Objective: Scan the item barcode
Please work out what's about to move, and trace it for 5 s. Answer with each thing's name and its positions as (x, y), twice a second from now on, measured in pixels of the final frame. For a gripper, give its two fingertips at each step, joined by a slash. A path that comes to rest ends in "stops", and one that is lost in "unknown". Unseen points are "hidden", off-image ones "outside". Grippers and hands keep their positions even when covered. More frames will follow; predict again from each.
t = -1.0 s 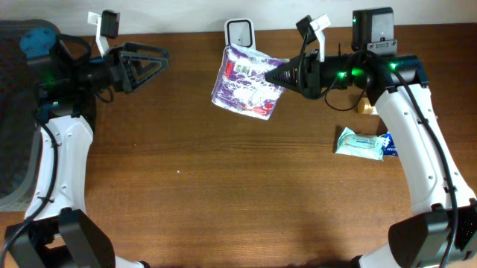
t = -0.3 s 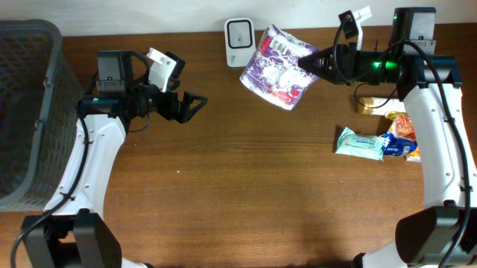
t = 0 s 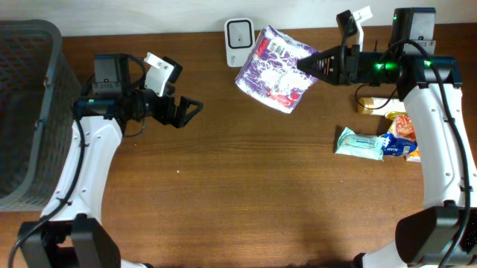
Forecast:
purple and white pouch: (276, 69) (270, 57) (263, 45) (257, 33) (250, 35) (260, 30) (313, 7) (398, 54) (394, 127) (395, 131) (397, 130)
robot's left gripper: (176, 90)/(202, 106) (173, 93)/(200, 109) (128, 81)/(165, 99) (128, 81)/(165, 98) (128, 81)/(165, 98) (128, 81)/(165, 98) (128, 82)/(165, 99) (141, 94)/(176, 111) (154, 97)/(189, 117) (116, 114)/(167, 141) (115, 120)/(166, 147)
robot's right gripper: (300, 65)/(300, 65) (299, 88)/(299, 88) (286, 18)/(286, 17) (254, 35)/(254, 35) (243, 41)/(243, 40) (243, 41)/(243, 40) outside (409, 57)/(410, 57) (407, 122)/(413, 127) (381, 105)/(420, 107) (359, 142)/(399, 140)

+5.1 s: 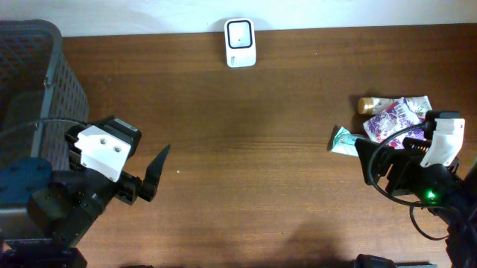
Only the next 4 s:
robot's left gripper: (115, 120)/(166, 147) (111, 130)/(163, 155) (131, 164)/(173, 173) (131, 170)/(171, 174) stops
robot's right gripper: (359, 142)/(399, 140) (359, 142)/(399, 140) (359, 142)/(399, 140) (359, 142)/(399, 140) (362, 141)/(404, 141) (343, 155)/(384, 149) (322, 168)/(360, 156) (320, 169)/(356, 159) (320, 169)/(356, 159)

